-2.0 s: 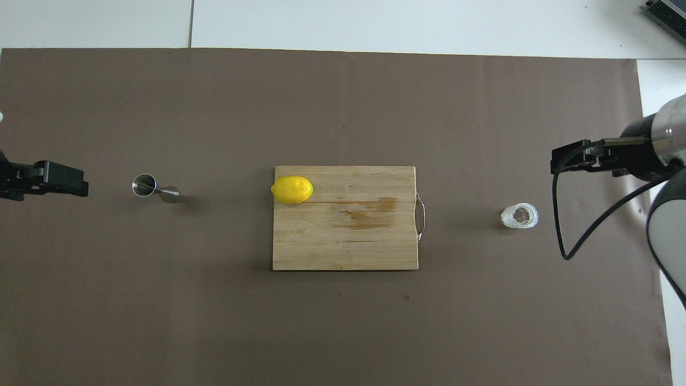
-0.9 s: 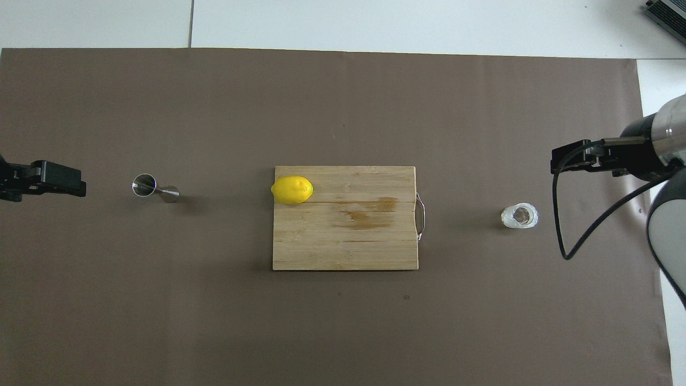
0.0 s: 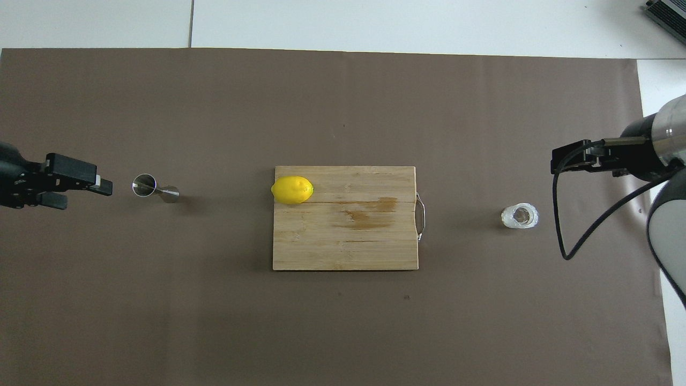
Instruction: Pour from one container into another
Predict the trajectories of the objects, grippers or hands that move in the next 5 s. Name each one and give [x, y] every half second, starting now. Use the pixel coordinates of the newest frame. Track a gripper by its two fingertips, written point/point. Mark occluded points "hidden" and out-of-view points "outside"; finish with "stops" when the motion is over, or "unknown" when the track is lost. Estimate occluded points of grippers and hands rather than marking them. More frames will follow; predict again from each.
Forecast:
robot's left gripper: [107, 188]/[63, 201] [129, 192]/[100, 220] [136, 188]/[114, 227] [123, 173]/[110, 216] [123, 168]/[115, 211] [129, 171]/[122, 213] [140, 165]/[132, 207] [143, 163]/[136, 204] [148, 166]/[141, 206] [150, 167]/[142, 207] [152, 173]/[147, 202]

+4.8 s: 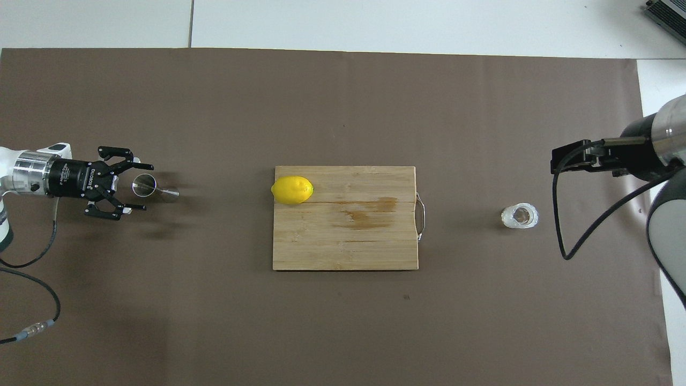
steel jigger: [155, 189] [155, 189] [162, 181] [191, 176] [227, 172] [301, 177] [361, 181] [389, 187] [399, 196] [396, 200] [389, 205]
robot's left gripper: [151, 168]/[144, 206] [153, 177]/[150, 198] [161, 170]/[157, 191] [187, 162]/[181, 185] [229, 159]/[221, 184] [311, 167]/[303, 192] [371, 169]/[368, 192] [392, 173]/[392, 195] [403, 185]/[403, 207] [401, 189]/[400, 211] [393, 194]/[393, 215]

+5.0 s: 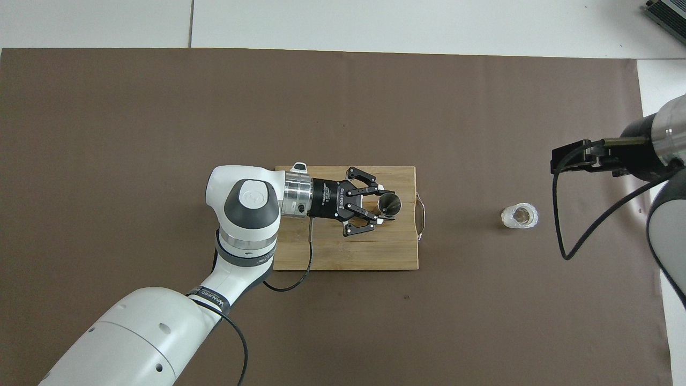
robot's left gripper: [393, 194]/[393, 215] [394, 195]/[394, 217] [394, 195]/[394, 217] [391, 188]/[390, 222] [389, 184]/[388, 225] [389, 183]/[388, 225] [378, 173]/[375, 215] [356, 154]/[346, 197] [312, 126]/[299, 169] [279, 110]/[251, 146] [222, 117]/[182, 135]
robot's right gripper: [611, 170]/[553, 168] [611, 170]/[553, 168] [611, 170]/[553, 168] [611, 170]/[553, 168] [611, 170]/[553, 168] [611, 170]/[553, 168] [611, 170]/[553, 168] [612, 170]/[554, 168] [608, 173]/[553, 180] [596, 168]/[556, 197] [571, 171]/[551, 210]

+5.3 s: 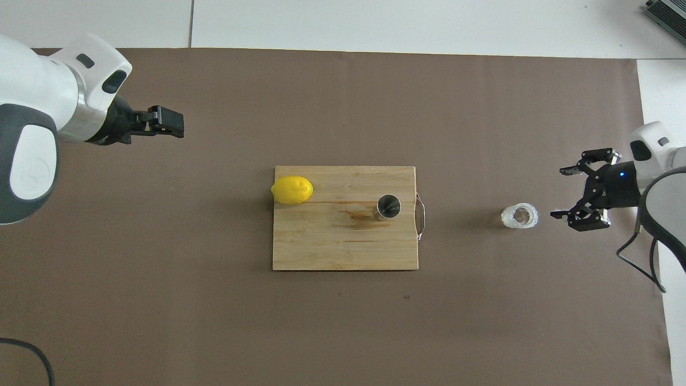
small clear glass: [520, 216] [520, 216] [520, 216] [520, 216] [519, 216] [512, 213] [495, 203] [471, 190] [444, 182] [427, 183] [419, 190]
robot's left gripper: [176, 131]/[127, 137] [118, 157]/[62, 157] [97, 166]/[40, 169] [102, 179]/[44, 184] [93, 182]/[33, 185] stops
robot's right gripper: [558, 174]/[550, 214] [539, 190]/[537, 228] [528, 198]/[526, 236] [522, 200]/[520, 237] [519, 203]/[517, 232] [512, 205]/[511, 224] [496, 195]/[495, 215] [470, 182]/[467, 202] [445, 174]/[440, 195] [428, 175]/[424, 197] [420, 180]/[420, 203]

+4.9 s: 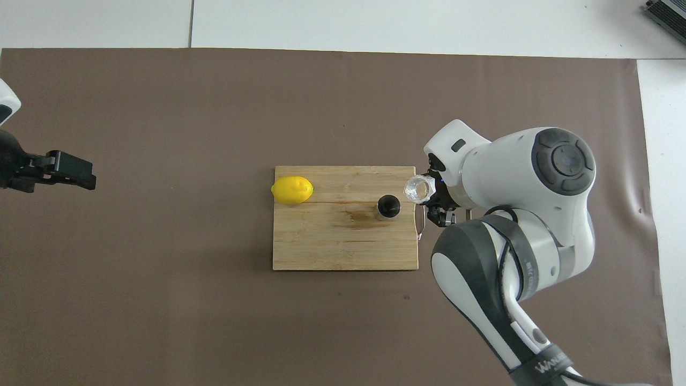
robot's right gripper: [423, 179]/[422, 202] [419, 181]/[421, 203] [415, 181]/[418, 204] [410, 180]/[414, 203] [410, 178]/[416, 200] [409, 177]/[415, 199] [402, 176]/[410, 197] [402, 177]/[410, 199] [404, 179]/[411, 201] [408, 180]/[412, 202] [414, 182]/[416, 204]

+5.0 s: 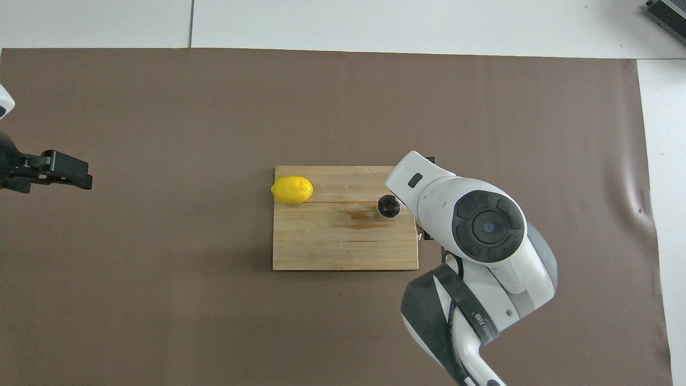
small clear glass: hidden [439, 191] [477, 200] [509, 211] stops
robot's right gripper: [413, 182]/[415, 204] [437, 180]/[437, 202] [476, 190]/[475, 211] [507, 202]/[507, 222] [507, 206]/[508, 225] [508, 198]/[510, 231] [515, 185]/[517, 225] [537, 163]/[528, 206] [570, 152]/[540, 188] [608, 149]/[560, 163] [587, 171]/[534, 169]

